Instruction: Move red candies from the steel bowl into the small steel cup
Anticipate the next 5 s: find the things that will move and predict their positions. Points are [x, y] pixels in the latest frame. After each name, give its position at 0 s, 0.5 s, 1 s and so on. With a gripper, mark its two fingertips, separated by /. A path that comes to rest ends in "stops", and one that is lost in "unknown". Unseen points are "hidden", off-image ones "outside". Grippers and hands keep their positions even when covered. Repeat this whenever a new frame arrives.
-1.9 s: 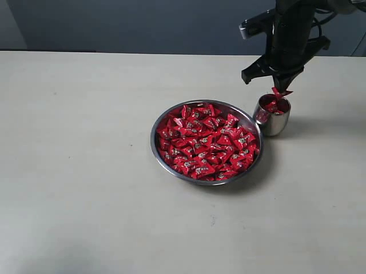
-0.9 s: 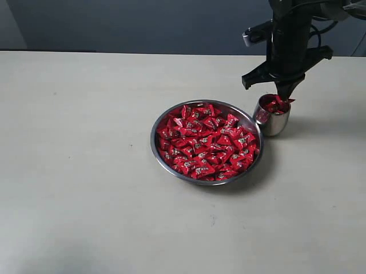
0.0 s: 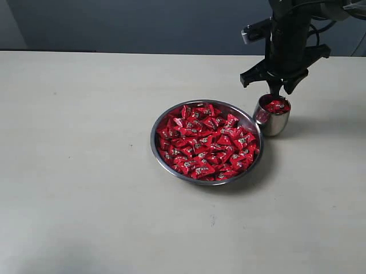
robot's right gripper: [274, 97]/[288, 92] [231, 83]/[245, 81] [211, 126]/[223, 122] [205, 142]/[217, 137] [206, 150]/[217, 144] [205, 153]/[217, 148] [202, 162]/[213, 156] [204, 159]/[212, 154] [209, 133]/[218, 129] [252, 85]/[261, 82] [265, 89]/[274, 86]

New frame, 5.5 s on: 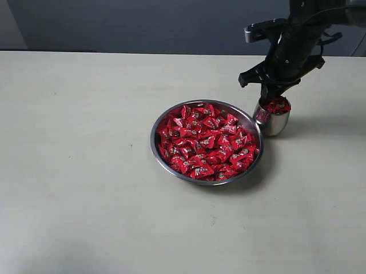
red wrapped candy: [194, 123] [194, 123] [194, 123] [194, 123] [194, 123] [194, 123] [194, 123] hidden hidden [261, 67] [278, 90]
robot's right gripper: [264, 98]/[273, 95] [267, 100]/[277, 97] [264, 95]/[283, 89] [221, 85]/[239, 84] [204, 111]/[220, 109] [181, 126]/[194, 119] [186, 126]/[199, 118] [189, 131]/[198, 125] [191, 119]/[197, 115] [255, 63]/[264, 61] [267, 88]/[276, 86]

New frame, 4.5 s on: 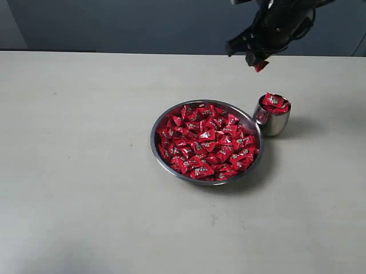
red wrapped candy: [260, 65] [277, 89] [275, 99] hidden hidden hidden [268, 103] stops
robot's right gripper: [249, 64]/[258, 61] [267, 87]/[276, 85] [266, 99]/[274, 97] [264, 110]/[272, 107] [260, 110]/[276, 107] [262, 103]/[278, 98] [264, 85]/[281, 81] [216, 80]/[232, 78] [201, 116]/[215, 111] [203, 133]/[216, 128] [203, 134]/[215, 130]

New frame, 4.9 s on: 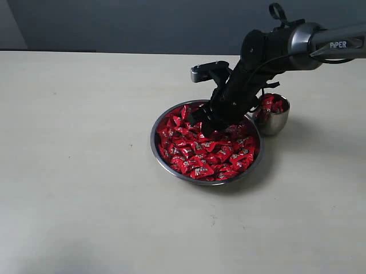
red wrapped candy: [207, 136] [205, 137] [227, 104] [255, 80] [275, 83] [270, 96] [269, 102] stops
robot's right gripper: [203, 134]/[216, 130] [207, 132]/[208, 132] [208, 107]/[208, 107] [282, 65]/[282, 65] [275, 77]/[275, 77] [271, 90]/[271, 90] [270, 94]/[270, 94] [267, 100]/[267, 100] [263, 99]/[269, 98] [257, 93]/[274, 91] [205, 91]/[221, 90]

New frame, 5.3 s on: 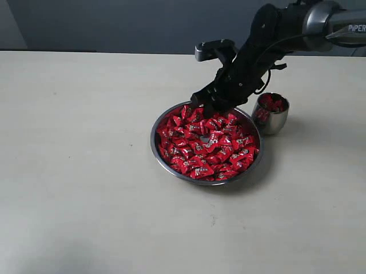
red wrapped candy: [210, 123] [211, 123] [211, 124] hidden hidden hidden [208, 123] [208, 127] [207, 127] [206, 125] [218, 106]
robot's right gripper: [203, 116]/[218, 112] [196, 118]/[210, 112] [201, 128]/[214, 121] [212, 134]/[220, 129] [213, 130]/[219, 126] [211, 111]/[218, 108] [205, 111]/[211, 108] [205, 118]/[212, 115] [202, 121]/[211, 117] [207, 122]/[208, 121] [208, 122]/[209, 122]

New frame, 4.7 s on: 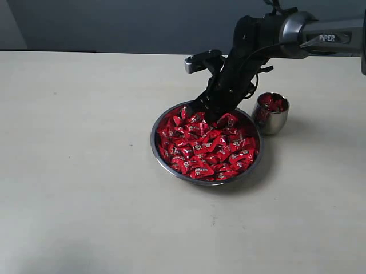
red wrapped candy: [205, 125] [226, 93] [268, 58] [271, 91] [271, 97] [271, 100] [271, 99] [271, 96] stops
robot's right gripper: [207, 122]/[208, 121] [209, 107]/[209, 106] [268, 57]/[269, 57] [275, 88]/[275, 88] [272, 99]/[273, 99] [264, 100]/[279, 98] [263, 100]/[279, 98] [265, 91]/[281, 89] [273, 68]/[290, 65] [276, 49]/[294, 47] [289, 36]/[299, 35]

